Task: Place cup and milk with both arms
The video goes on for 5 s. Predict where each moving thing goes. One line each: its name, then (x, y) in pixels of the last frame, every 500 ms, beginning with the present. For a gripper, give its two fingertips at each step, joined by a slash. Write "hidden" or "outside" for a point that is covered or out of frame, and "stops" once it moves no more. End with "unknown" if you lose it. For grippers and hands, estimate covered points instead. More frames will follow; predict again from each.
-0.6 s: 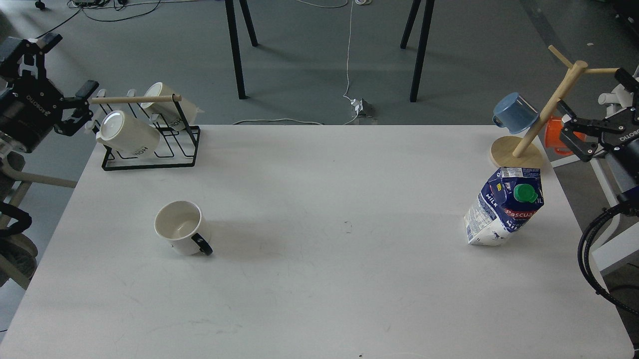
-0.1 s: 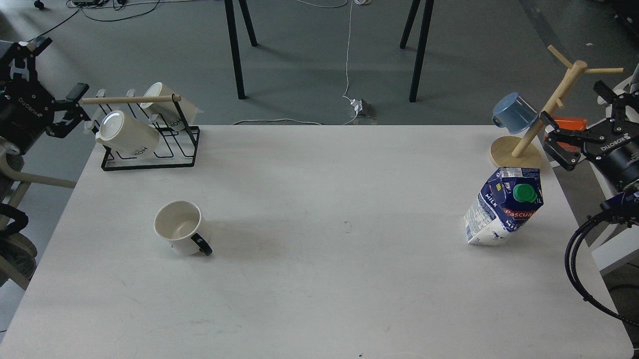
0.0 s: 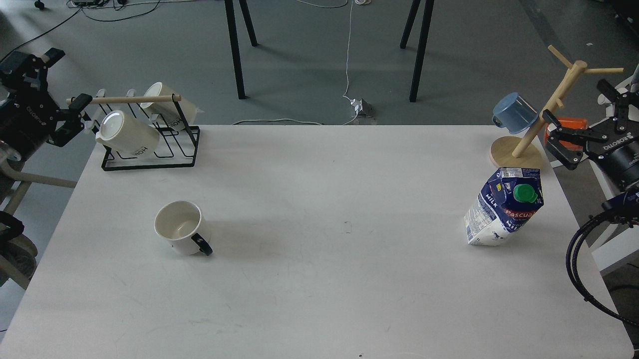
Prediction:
white mug with black handle: (183, 227) (183, 227) (183, 227) (183, 227) (181, 228) (185, 223) (239, 189) (308, 215) (314, 225) stops
robot's left gripper: (103, 96)/(108, 132) (171, 158)/(144, 158) (161, 233)/(132, 215) (172, 241)/(146, 226) (173, 247)/(156, 238) (163, 240)/(163, 240) (231, 197)/(231, 197) (298, 231)/(297, 231) (293, 243)/(290, 240) (294, 240)/(287, 234) (284, 204)/(268, 198)
robot's right gripper: (594, 91)/(544, 118) (638, 150)/(585, 167) outside/(593, 179) outside/(592, 184) outside/(591, 187) outside/(591, 190) outside/(594, 194) outside/(596, 196) outside/(594, 198) outside/(591, 200) (633, 211)/(584, 225)

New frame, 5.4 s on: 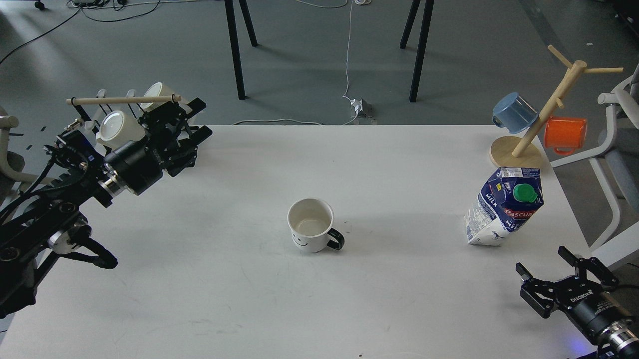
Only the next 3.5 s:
blue and white milk carton: (503, 206) (503, 206) (503, 206) (473, 202) (431, 197) (396, 201) (388, 206) (379, 210)
robot's left gripper: (222, 142)/(215, 164) (206, 142)/(202, 167) (204, 156)/(199, 180) (202, 157)/(198, 181) (198, 162)/(193, 186) (200, 167)/(194, 191) stops
robot's right gripper: (555, 255)/(516, 270) (534, 229)/(496, 244) (514, 212)/(479, 227) (493, 215)/(480, 220) (450, 203)/(439, 211) (396, 213)/(386, 222) (387, 215)/(370, 230) (399, 218)/(370, 246)

